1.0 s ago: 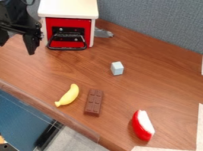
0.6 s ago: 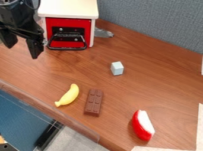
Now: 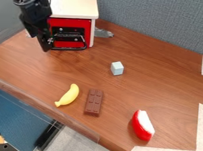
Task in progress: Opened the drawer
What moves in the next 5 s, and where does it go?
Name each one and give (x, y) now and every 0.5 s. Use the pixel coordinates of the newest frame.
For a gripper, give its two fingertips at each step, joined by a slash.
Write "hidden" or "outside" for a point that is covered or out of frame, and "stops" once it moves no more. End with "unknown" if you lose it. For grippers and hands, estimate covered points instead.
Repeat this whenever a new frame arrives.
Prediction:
red drawer with black handle: (68, 33) (68, 33) (68, 33) (68, 33) (68, 33) (69, 35) (69, 39) (69, 43) (68, 45) (67, 46) (66, 48)
black robot gripper: (45, 51)/(33, 37) (55, 55)/(49, 41) (59, 59)/(56, 43) (61, 58)/(58, 45) (62, 54)/(60, 49) (64, 56)/(62, 52) (64, 65)/(63, 60) (64, 72)/(63, 68) (62, 77)/(62, 73) (60, 80)/(59, 75) (55, 77)/(54, 71)

